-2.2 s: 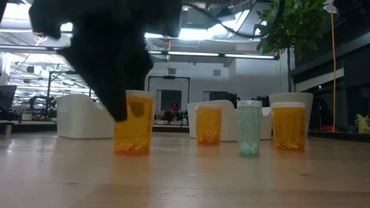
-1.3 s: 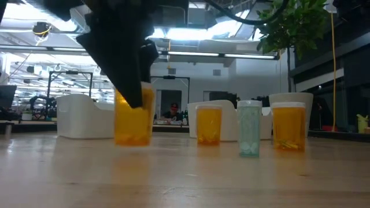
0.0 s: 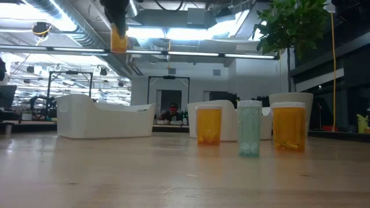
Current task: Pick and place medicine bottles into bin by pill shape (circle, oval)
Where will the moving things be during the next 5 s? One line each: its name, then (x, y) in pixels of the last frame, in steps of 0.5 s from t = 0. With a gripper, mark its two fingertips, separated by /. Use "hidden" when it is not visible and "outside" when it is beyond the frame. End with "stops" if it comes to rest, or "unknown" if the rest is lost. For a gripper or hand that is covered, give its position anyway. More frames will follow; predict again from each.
orange pill bottle: (119, 38) (118, 67) (116, 95) (116, 113) (116, 117) stops
robot's left gripper: (123, 38)/(124, 35) (117, 76)/(117, 75) (121, 102)/(121, 100) (121, 110)/(121, 109) (121, 110)/(121, 109) (125, 106)/(126, 105) (150, 75)/(154, 61) (182, 33)/(183, 12) (187, 20)/outside (213, 33)/(221, 13) (225, 54)/(232, 41)

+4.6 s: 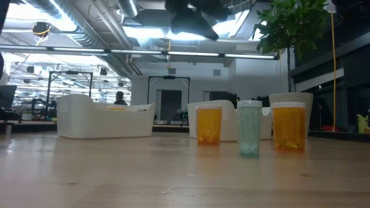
orange pill bottle: (209, 125) (209, 125) (209, 125) (209, 125) (209, 125) (209, 125) (209, 125) (209, 125) (191, 88) (154, 73) (131, 91)
robot's left gripper: (218, 39)/(226, 22) (225, 53)/(232, 41) (221, 55)/(227, 47) (212, 63)/(222, 55) (212, 59)/(226, 54) (204, 92)/(215, 88) (205, 114)/(218, 116) (206, 118)/(216, 121) (206, 94)/(211, 91) (142, 51)/(145, 48) (132, 82)/(135, 82)

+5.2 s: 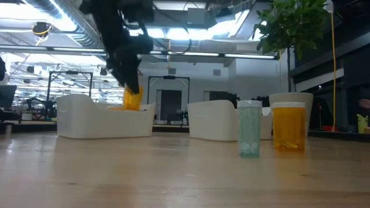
orange pill bottle: (133, 99) (133, 112) (134, 118) (134, 121) stops
robot's left gripper: (134, 94)/(138, 94) (133, 108)/(136, 108) (133, 109)/(138, 109) (144, 97)/(149, 96) (190, 40)/(193, 21) (190, 7)/outside (188, 6)/outside (188, 7)/outside (188, 7)/outside (187, 8)/outside (186, 11)/outside

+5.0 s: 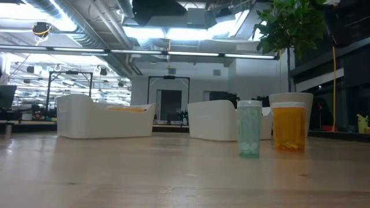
slim teal pill bottle: hidden hidden (252, 10) (233, 46) (225, 88) (232, 109) hidden hidden hidden hidden hidden
robot's left gripper: (186, 11)/outside (186, 11)/outside (185, 12)/outside (178, 18)/outside outside outside stops
robot's right gripper: outside outside outside (235, 38)/(240, 41) (221, 82)/(226, 84) (225, 100)/(230, 102) (223, 111)/(228, 113) (220, 111)/(227, 114) (216, 106)/(224, 109) (232, 70)/(239, 75) outside

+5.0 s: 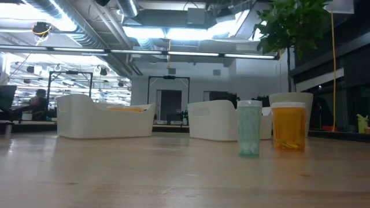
slim yellow-green pill bottle: hidden hidden hidden hidden hidden hidden hidden hidden (317, 59) (247, 73) (239, 90)
robot's left gripper: outside outside outside outside outside outside outside outside outside outside (141, 5)/outside
robot's right gripper: outside outside outside outside outside outside outside outside (305, 35)/(309, 36) (245, 60)/(249, 60) (243, 96)/(247, 96)

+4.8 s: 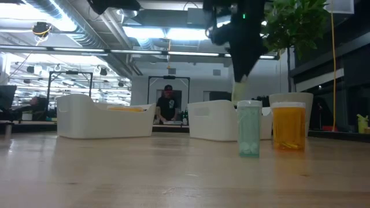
robot's right gripper: (239, 80)/(242, 81) (237, 107)/(240, 107) (239, 109)/(243, 109) (240, 109)/(244, 110) (239, 109)/(244, 110) (239, 109)/(244, 110) (237, 108)/(242, 109) (238, 108)/(242, 109) (237, 108)/(243, 109) (236, 108)/(243, 109) (235, 86)/(242, 89)

